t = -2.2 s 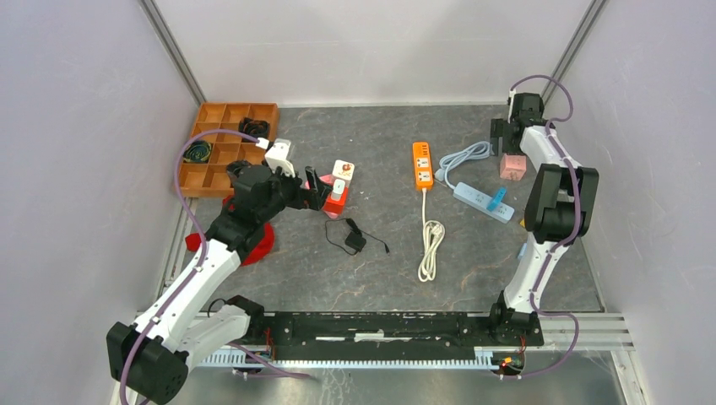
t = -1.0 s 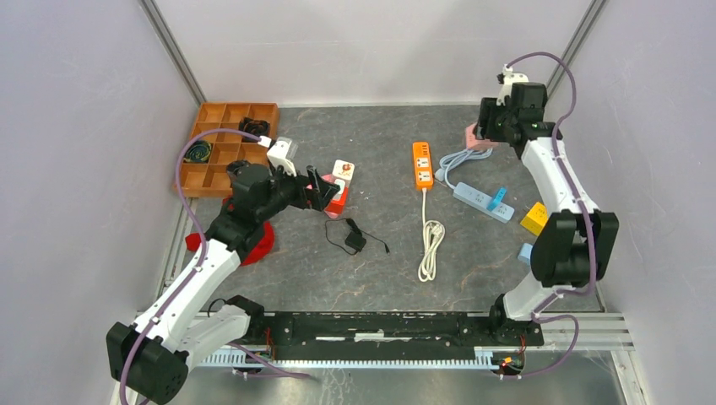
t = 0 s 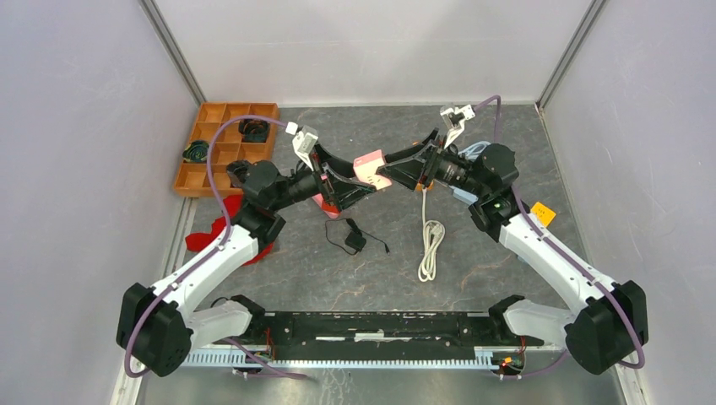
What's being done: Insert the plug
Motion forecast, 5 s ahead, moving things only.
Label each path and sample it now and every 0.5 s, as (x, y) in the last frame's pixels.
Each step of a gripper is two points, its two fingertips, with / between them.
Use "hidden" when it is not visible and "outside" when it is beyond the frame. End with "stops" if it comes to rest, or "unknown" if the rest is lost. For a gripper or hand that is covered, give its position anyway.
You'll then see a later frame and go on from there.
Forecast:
pink cube plug: (371, 170) (371, 171) (370, 178) (369, 185) (367, 184) (367, 186) (370, 183) (441, 169) (473, 186) (480, 185) (482, 185)
robot's left gripper: (364, 168)/(375, 186) (370, 170)/(375, 183) (361, 178)/(372, 195) (359, 181)/(372, 200) (359, 180)/(372, 200) (358, 183)/(370, 202) (354, 181)/(370, 203) (339, 182)/(360, 209) (334, 194)/(356, 218) stops
robot's right gripper: (379, 168)/(384, 159) (378, 168)/(382, 158) (373, 162)/(387, 149) (367, 172)/(388, 165) (365, 178)/(386, 166) (358, 188)/(377, 178) (367, 185)/(381, 175) (440, 169)/(453, 153) (472, 189)/(480, 173) (479, 190)/(486, 173) (481, 191)/(487, 174)

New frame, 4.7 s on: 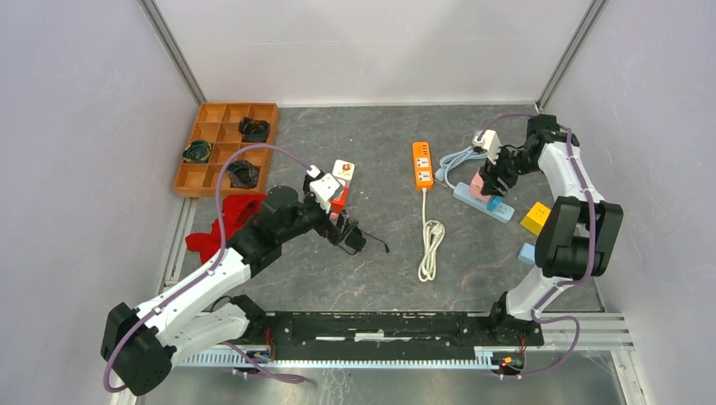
robot's right gripper: (482, 190)/(488, 173) (480, 191)/(486, 175) (480, 194)/(486, 178) (481, 195)/(487, 179) (481, 197)/(487, 181) (480, 198)/(486, 183) (479, 196)/(489, 176) (480, 157)/(492, 145) (492, 168)/(492, 168) (496, 188)/(496, 188) (507, 182)/(507, 182)

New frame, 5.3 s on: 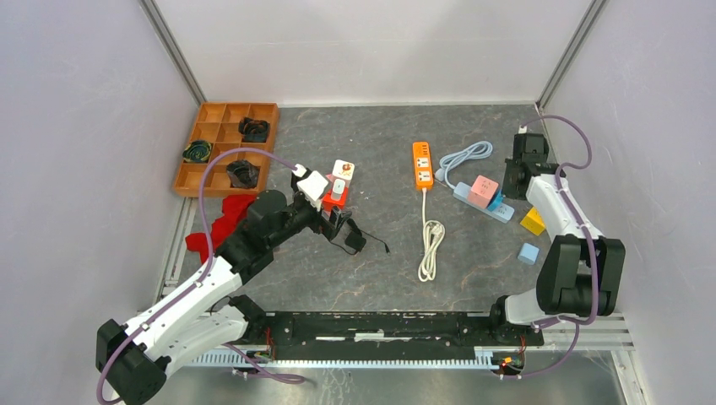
yellow cube plug: (537, 218) (537, 218) (537, 218) (536, 217) (535, 215) (536, 213) (537, 210) (508, 172) (440, 166) (402, 185) (397, 187)
robot's left gripper: (326, 188)/(350, 211) (325, 188)/(350, 211) (319, 190)/(347, 206) (306, 186)/(336, 199) (306, 187)/(336, 199) (306, 187)/(336, 200) (309, 188)/(339, 201) (332, 178)/(357, 195) (363, 170)/(383, 192) (381, 171)/(394, 203) (388, 174)/(401, 206)
robot's right gripper: (514, 196)/(514, 196) (503, 198)/(503, 198) (520, 187)/(542, 194) (532, 197)/(563, 212) (526, 207)/(553, 221) (527, 207)/(551, 218) (528, 201)/(550, 211) (501, 159)/(526, 164) (428, 168)/(447, 166) (396, 186)/(412, 180) (390, 187)/(406, 182)

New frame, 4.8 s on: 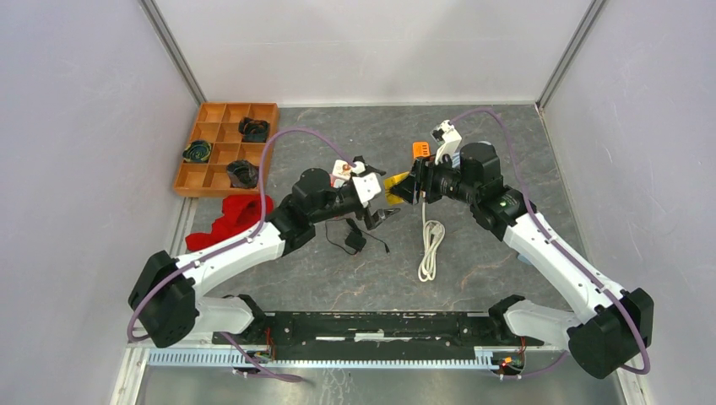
yellow cube plug: (397, 188) (395, 186) (388, 176) (384, 170) (387, 171) (390, 160) (416, 140) (425, 154) (429, 166) stops
robot's left gripper: (387, 174)/(400, 208) (388, 177)/(397, 200) (377, 163)/(390, 186) (378, 161)/(391, 186) (382, 161)/(394, 188) (360, 166)/(380, 197) (308, 173)/(336, 187) (302, 189)/(330, 194) (297, 189)/(326, 194) stops
robot's right gripper: (392, 188)/(408, 183) (386, 186)/(401, 180) (389, 174)/(400, 169) (396, 175)/(392, 178) (399, 172)/(392, 175) (400, 160)/(396, 164) (416, 134)/(431, 138) (432, 160)/(451, 161) (423, 164)/(442, 163) (421, 165)/(439, 162) (417, 165)/(435, 161)

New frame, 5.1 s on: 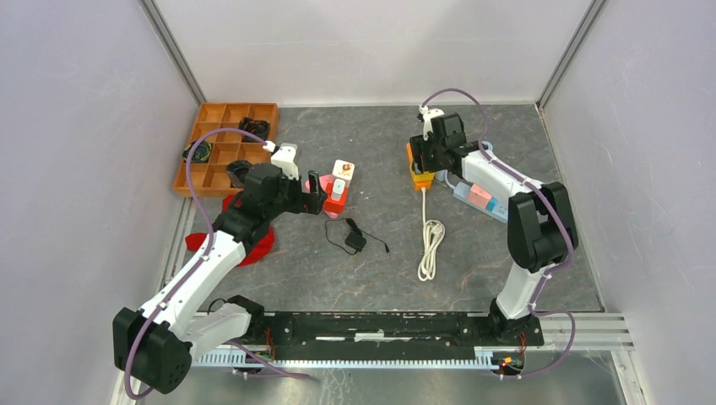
black power adapter with cord: (355, 241) (355, 241) (355, 241) (355, 241) (355, 241) (355, 241) (355, 241) (355, 241) (356, 237) (354, 207) (360, 202)
robot's left gripper: (296, 189)/(325, 194) (296, 190)/(325, 194) (296, 191)/(325, 195) (296, 191)/(325, 196) (288, 191)/(318, 195) (265, 191)/(298, 191) (260, 190)/(293, 189) (261, 190)/(294, 189) (268, 191)/(300, 192) (298, 194)/(324, 200) (336, 190)/(353, 190)
robot's right gripper: (415, 167)/(433, 162) (415, 168)/(433, 163) (414, 173)/(432, 168) (408, 177)/(434, 168) (406, 173)/(432, 162) (371, 228)/(386, 212) (353, 253)/(367, 234) (354, 248)/(366, 233) (360, 243)/(367, 236) (354, 209)/(362, 203) (360, 206)/(368, 197)

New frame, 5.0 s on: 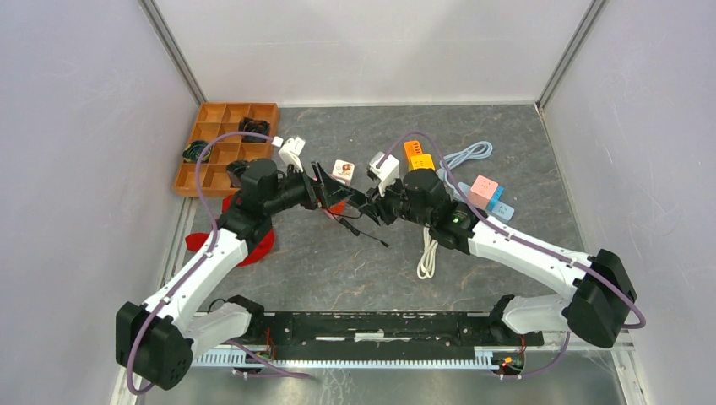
black power adapter with cord: (360, 201) (362, 200) (358, 196) (357, 185) (353, 180) (355, 177) (371, 163) (403, 154) (422, 146) (426, 151) (428, 154)
robot's left gripper: (337, 190)/(354, 190) (346, 193)/(358, 194) (354, 195)/(357, 195) (354, 180)/(356, 180) (350, 174)/(351, 176) (349, 174)/(350, 177) (335, 175)/(350, 176) (300, 182)/(327, 187) (284, 192)/(314, 196) stops
robot's right gripper: (361, 206)/(368, 197) (360, 206)/(366, 195) (351, 214)/(368, 185) (357, 201)/(372, 181) (355, 192)/(355, 186) (355, 188)/(355, 185) (372, 170)/(375, 168) (403, 156)/(410, 154) (420, 154)/(428, 151) (423, 160)/(431, 157) (426, 160)/(433, 157)

